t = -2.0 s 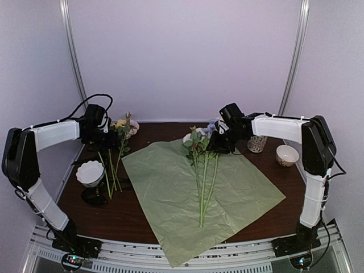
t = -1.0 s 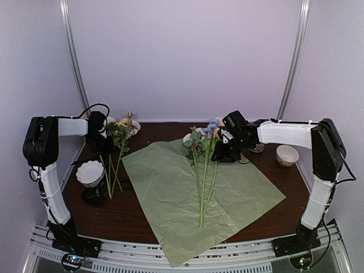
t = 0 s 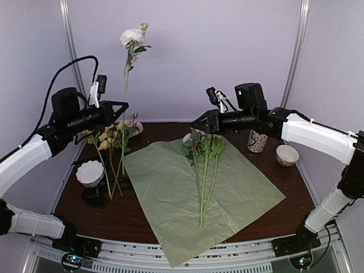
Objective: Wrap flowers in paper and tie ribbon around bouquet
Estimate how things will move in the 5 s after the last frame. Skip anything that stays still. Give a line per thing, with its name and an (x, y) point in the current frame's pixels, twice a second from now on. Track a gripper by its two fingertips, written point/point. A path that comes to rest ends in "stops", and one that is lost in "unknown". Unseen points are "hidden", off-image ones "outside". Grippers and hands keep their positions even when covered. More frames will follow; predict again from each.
white flower stem: (129, 88) (155, 102) (182, 116) (202, 134) (211, 159) (218, 173) stops
pale yellow flower spray: (113, 151) (113, 151) (113, 151) (113, 151) (113, 151) (113, 151) (114, 150) (113, 144) (109, 105) (147, 71) (157, 74)
robot's left gripper: (126, 105)/(127, 105) (163, 118)/(163, 119) (166, 117)/(170, 125) (127, 130)/(141, 128) (115, 144)/(129, 141) (109, 159)/(118, 156) (113, 162)/(117, 161) (113, 156)/(114, 156) (111, 119)/(112, 118) (152, 102)/(153, 103) (162, 106)/(162, 106)
robot's right gripper: (192, 125)/(197, 126) (166, 90)/(171, 91) (171, 95)/(171, 95) (203, 141)/(204, 141) (207, 151)/(213, 153) (214, 140)/(222, 142) (215, 146)/(223, 147) (217, 142)/(225, 143) (199, 133)/(206, 133) (156, 124)/(162, 120) (154, 122)/(154, 122)

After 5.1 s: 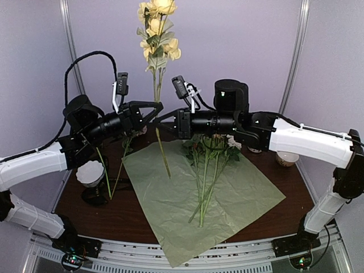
pale yellow flower spray: (159, 74) (199, 116) (214, 142) (211, 147) (207, 151) (205, 155) stops
pink flower stem: (127, 150) (127, 150) (127, 150) (131, 128) (135, 106) (142, 91) (167, 107) (192, 123) (213, 138) (216, 151) (218, 163)
robot's left gripper: (162, 106)/(162, 106) (138, 108)/(153, 106) (115, 151)/(128, 148) (120, 164)/(125, 164) (117, 155)/(117, 155) (142, 114)/(143, 114) (169, 123)/(170, 124) (168, 120)/(175, 129) (119, 128)/(132, 126) (94, 145)/(106, 140) (93, 155)/(103, 151)
robot's right gripper: (154, 122)/(155, 122) (195, 147)/(196, 147) (208, 168)/(210, 169) (211, 166)/(215, 168) (216, 157)/(220, 159) (191, 120)/(195, 121) (165, 104)/(171, 104) (179, 106)/(179, 107) (207, 154)/(208, 154) (208, 161)/(214, 162) (213, 156)/(219, 157)

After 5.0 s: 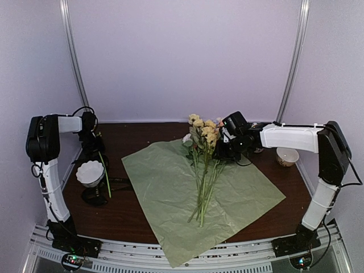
bright yellow flower stem: (99, 154) (99, 154) (99, 154) (100, 154) (105, 157) (110, 158) (111, 158) (116, 152) (140, 126) (164, 101) (180, 89)
robot's left gripper: (93, 156)/(103, 152) (95, 153)/(103, 149) (97, 156)/(104, 153) (100, 157)/(104, 156) (107, 159)/(108, 159) (109, 162)/(111, 162) (107, 156)/(113, 154) (110, 157)/(110, 157) (102, 104)/(103, 104) (164, 83)/(164, 83) (184, 93)/(184, 93)
robot's right gripper: (213, 157)/(219, 158) (216, 159)/(222, 160) (219, 161)/(226, 161) (230, 158)/(237, 157) (243, 155)/(249, 155) (242, 156)/(249, 155) (245, 154)/(252, 153) (248, 154)/(255, 154) (243, 150)/(249, 151) (202, 127)/(206, 125) (178, 121)/(180, 120)

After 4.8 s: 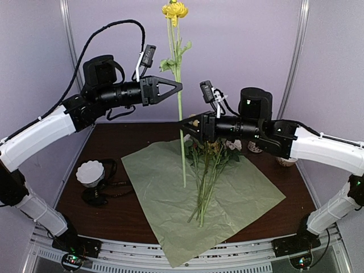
white flower stem: (218, 173) (218, 173) (218, 173) (218, 173) (218, 173) (218, 173) (219, 173) (219, 173) (218, 172) (212, 166) (212, 165)
pale yellow flower spray: (205, 155) (205, 155) (205, 155) (205, 155) (205, 155) (205, 155) (205, 155) (205, 155) (203, 155) (196, 152) (195, 151)
pink flower stem: (219, 163) (219, 163) (219, 163) (219, 163) (219, 163) (219, 163) (219, 163) (219, 163) (217, 163) (212, 157) (211, 156)
bright yellow flower stem: (179, 85) (190, 112) (204, 150) (205, 161) (204, 160) (204, 160) (204, 160) (205, 160) (203, 160) (198, 156) (197, 155)
blush rose stem: (195, 165) (195, 165) (195, 165) (195, 165) (195, 165) (195, 165) (195, 165) (195, 165) (193, 165) (188, 162) (188, 161)
blue flower stem: (206, 166) (206, 166) (206, 166) (206, 166) (206, 166) (206, 166) (206, 166) (206, 166) (205, 166) (200, 161) (200, 160)
peach flower stem: (215, 164) (215, 164) (215, 164) (215, 164) (215, 164) (215, 164) (215, 164) (215, 164) (214, 164) (208, 158) (208, 158)
robot's left gripper: (181, 87)/(181, 87) (180, 97)/(187, 96) (132, 153)/(145, 150) (124, 165)/(137, 162) (122, 171)/(135, 167) (128, 170)/(139, 165) (132, 170)/(141, 165) (139, 169)/(140, 168) (136, 176)/(136, 176) (133, 176)/(134, 176) (124, 171)/(134, 168)
robot's right gripper: (178, 124)/(184, 122) (184, 122)/(185, 122) (200, 160)/(201, 160) (203, 168)/(209, 171) (235, 171)/(243, 174) (253, 190)/(263, 192) (262, 201)/(271, 210) (258, 193)/(264, 202) (256, 188)/(257, 188) (249, 168)/(249, 168) (257, 167)/(265, 170)

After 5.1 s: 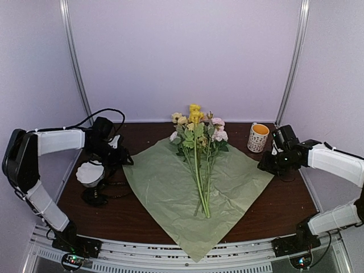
robot's left gripper: (123, 167)/(133, 164) (142, 159)/(149, 168) (151, 194)/(153, 212) (163, 217)/(161, 235) (171, 219)/(167, 237) (177, 226)/(170, 243) (184, 226)/(179, 243) (188, 227)/(188, 228) (190, 226)/(190, 226) (190, 225)/(190, 226) (191, 213)/(191, 214)
robot's right gripper: (259, 166)/(267, 169) (236, 179)/(244, 178) (232, 221)/(241, 220) (228, 231)/(237, 232) (216, 229)/(224, 233) (209, 219)/(216, 224) (208, 215)/(215, 220) (211, 214)/(218, 219) (229, 204)/(239, 205) (224, 222)/(229, 221) (230, 223)/(235, 222)

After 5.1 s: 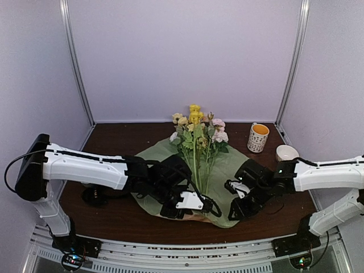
robot's left gripper: (191, 212)/(191, 213) (190, 208)/(190, 208) (190, 207)/(190, 207) (190, 207)/(189, 207) (185, 206)/(182, 216) (168, 208)/(166, 220) (162, 214)/(162, 216) (163, 216)/(163, 216) (167, 207)/(167, 216) (180, 210)/(180, 211) (179, 207)/(179, 207)
robot's right gripper: (229, 219)/(235, 217) (217, 212)/(221, 206) (209, 225)/(212, 213) (211, 221)/(214, 215) (212, 219)/(212, 219) (215, 216)/(215, 216) (214, 213)/(214, 213) (219, 208)/(219, 208) (215, 207)/(215, 207) (215, 207)/(215, 206) (220, 217)/(222, 216)

